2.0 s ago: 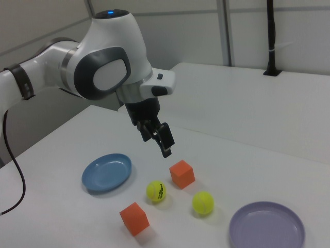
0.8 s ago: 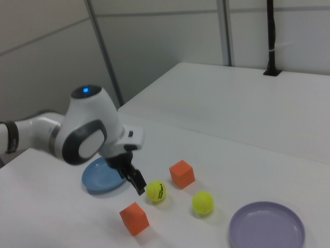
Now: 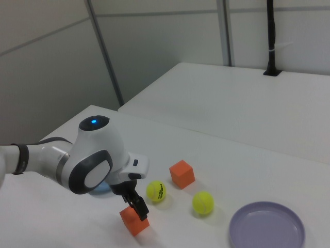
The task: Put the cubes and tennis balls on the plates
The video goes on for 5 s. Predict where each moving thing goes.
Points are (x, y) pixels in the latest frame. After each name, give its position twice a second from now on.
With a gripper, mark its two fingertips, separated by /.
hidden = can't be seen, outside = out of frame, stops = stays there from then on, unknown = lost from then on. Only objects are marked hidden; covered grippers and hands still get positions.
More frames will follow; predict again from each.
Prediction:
orange cube: (135, 219) (135, 219) (134, 219) (134, 219) (134, 220) (135, 220) (133, 206) (131, 191) (111, 172) (105, 171) (103, 173)
gripper: (144, 218)/(129, 202) (145, 223)/(130, 206) (143, 226)/(128, 209) (141, 228)/(126, 211) (142, 227)/(127, 210) (143, 224)/(128, 208) (142, 226)/(129, 212) (138, 194)/(127, 186) (115, 170)/(104, 163) (112, 173)/(102, 167) (108, 172)/(98, 166)

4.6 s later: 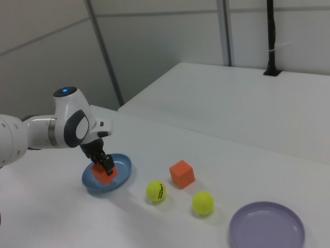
orange cube: (182, 174) (182, 174) (182, 174) (182, 174) (182, 174) (182, 174) (183, 174) (183, 175) (183, 175) (171, 170) (141, 161)
gripper: (111, 174)/(101, 167) (108, 174)/(98, 167) (108, 174)/(97, 166) (113, 161)/(101, 148) (150, 155)/(137, 142) (180, 162)/(164, 150) (184, 173)/(168, 161) (187, 182)/(172, 169) (188, 184)/(173, 171) (186, 180)/(175, 171) (167, 157)/(157, 150)

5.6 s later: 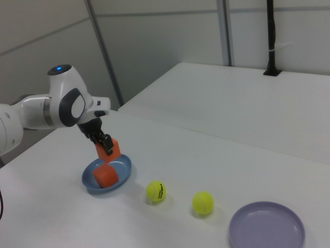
orange cube: (108, 149) (106, 154) (104, 159) (102, 163) stops
tennis ball with black logo: (156, 191) (156, 191) (156, 191) (156, 191) (156, 191) (156, 191) (170, 189) (191, 185) (213, 182) (225, 189) (234, 203)
gripper: (111, 153)/(101, 147) (105, 166)/(96, 160) (106, 164)/(92, 155) (133, 148)/(119, 135) (155, 177)/(141, 163) (162, 191)/(147, 177) (163, 200)/(149, 186) (166, 198)/(156, 187) (201, 181)/(190, 168) (255, 223)/(243, 205) (259, 233)/(247, 215)

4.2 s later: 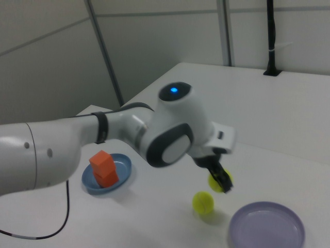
tennis ball with black logo: (220, 180) (228, 194) (237, 208) (245, 222) (244, 222) stops
plain yellow tennis ball: (203, 203) (203, 203) (203, 203) (203, 203) (204, 204) (206, 204) (211, 203) (233, 198) (254, 205) (271, 229) (268, 230)
gripper: (226, 190)/(215, 175) (259, 232)/(247, 213) (258, 230)/(243, 208) (206, 189)/(189, 171) (201, 205)/(185, 187) (209, 212)/(192, 193) (213, 213)/(201, 199) (222, 201)/(210, 187) (267, 224)/(254, 205) (277, 235)/(262, 213) (225, 188)/(207, 166)

